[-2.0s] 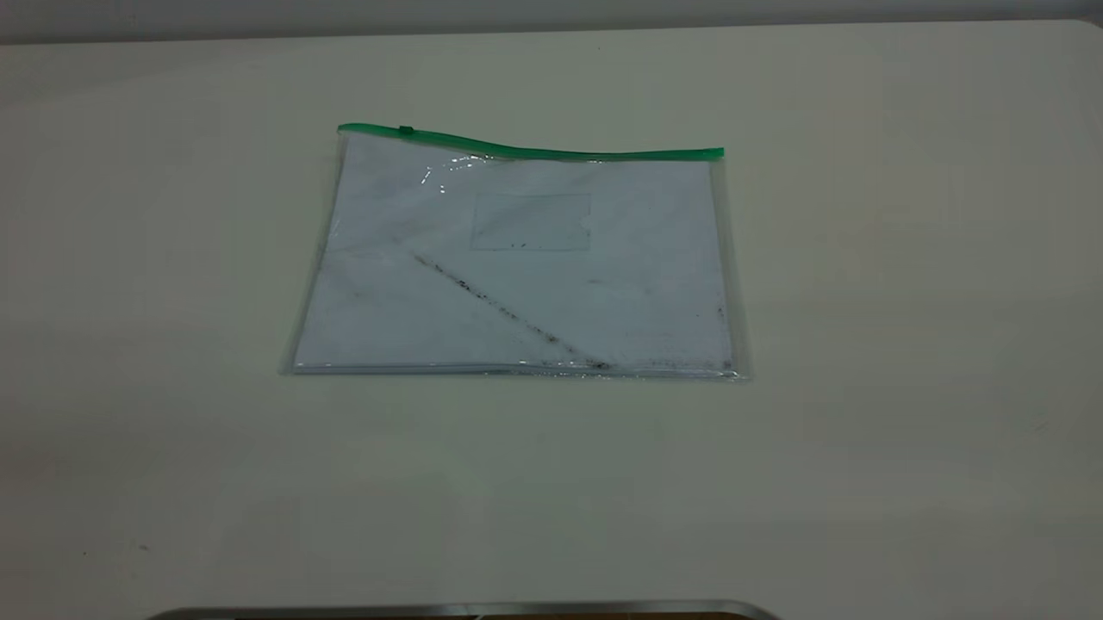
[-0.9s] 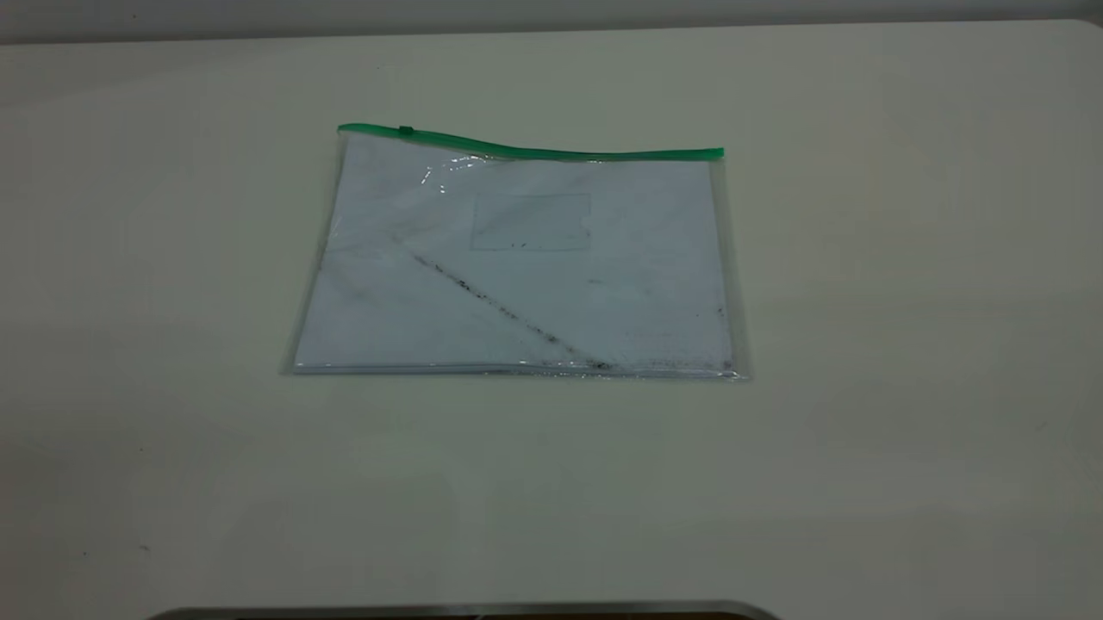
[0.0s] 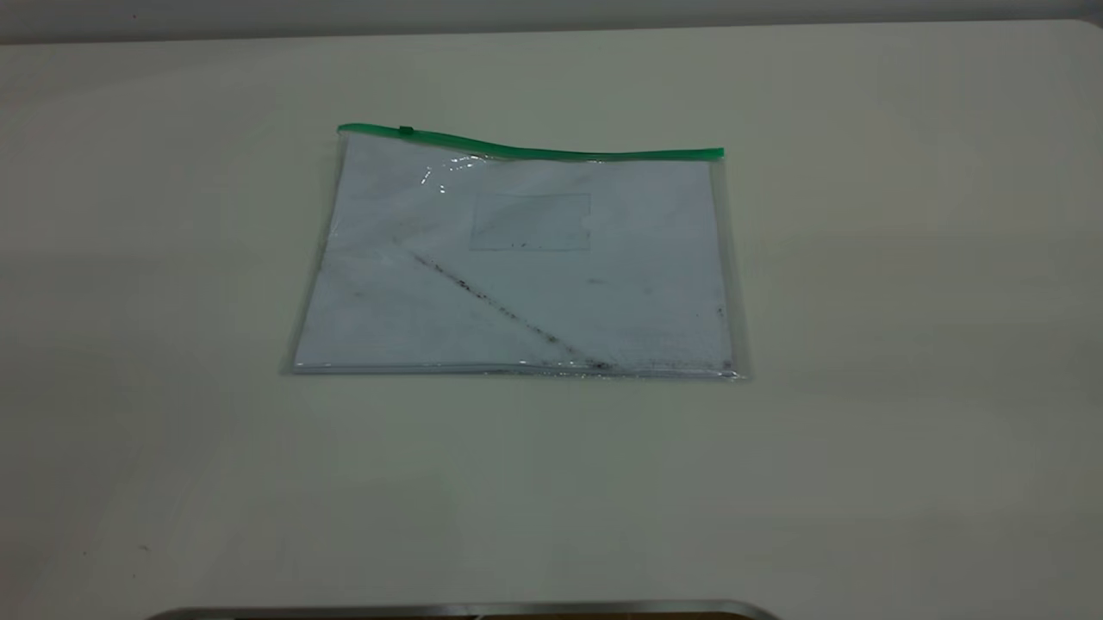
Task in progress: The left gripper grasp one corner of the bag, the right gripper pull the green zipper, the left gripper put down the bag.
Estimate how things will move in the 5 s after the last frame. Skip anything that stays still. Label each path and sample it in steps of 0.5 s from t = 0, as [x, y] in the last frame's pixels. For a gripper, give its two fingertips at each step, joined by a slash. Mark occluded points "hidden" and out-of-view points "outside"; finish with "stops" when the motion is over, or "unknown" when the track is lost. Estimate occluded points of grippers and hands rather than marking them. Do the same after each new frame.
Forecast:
clear document bag with green zipper: [521, 260] [521, 260] [521, 260] [521, 260] [521, 259] [517, 255] [500, 239] [488, 232] [497, 268] [507, 298] [521, 289]
robot's left gripper: outside outside outside/[28, 60] [216, 124]/[260, 106] [343, 174]/[380, 160] [386, 185]/[414, 179] [373, 126]/[376, 127] [421, 100]/[419, 109] [427, 113]/[423, 122] [431, 110]/[430, 114] [448, 93]/[447, 98]
robot's right gripper: outside outside outside outside/[720, 2] outside outside outside outside [491, 13]/outside [474, 77]/[511, 59] [475, 82]/[511, 63]

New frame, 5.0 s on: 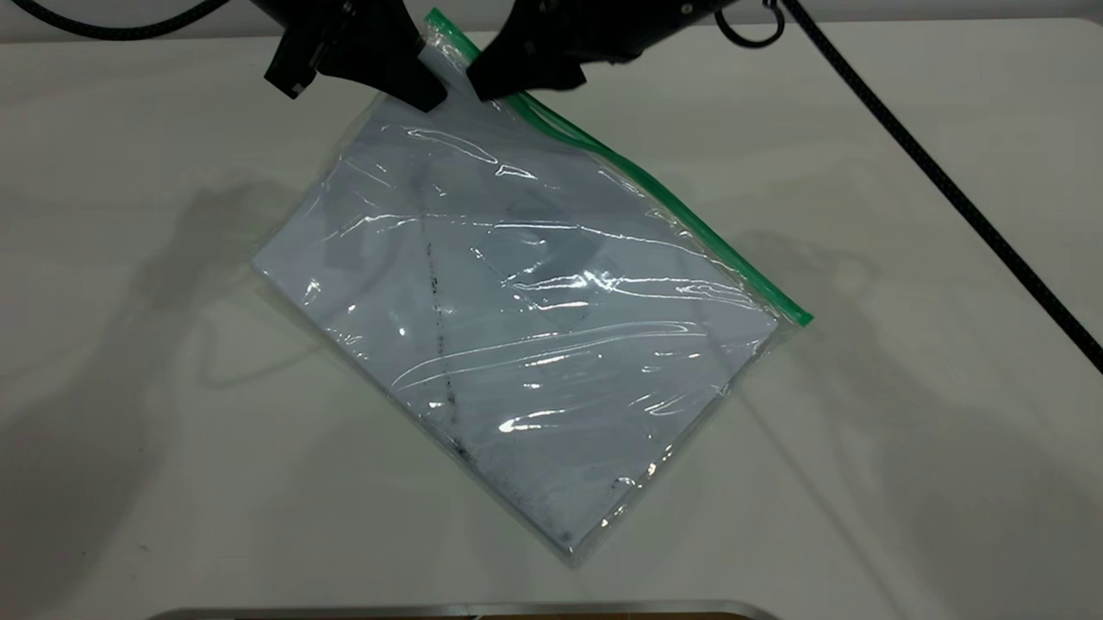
clear document bag with green zipper: [521, 289] [522, 289] [522, 289] [490, 256] [465, 227] [469, 181] [473, 185] [497, 251] [501, 272] stops
robot's left gripper: [447, 94]/[445, 99] [450, 92]/[448, 96] [449, 91]/[448, 96] [441, 52]/[440, 56] [432, 34]/[431, 38] outside outside [416, 84]/[426, 93] outside outside outside
robot's right gripper: [473, 76]/[510, 58] [477, 80]/[497, 69] [490, 83]/[492, 81] [516, 98]/[519, 96] [536, 129]/[538, 127] [645, 149]/[648, 147] [731, 197]/[738, 194] outside outside outside outside

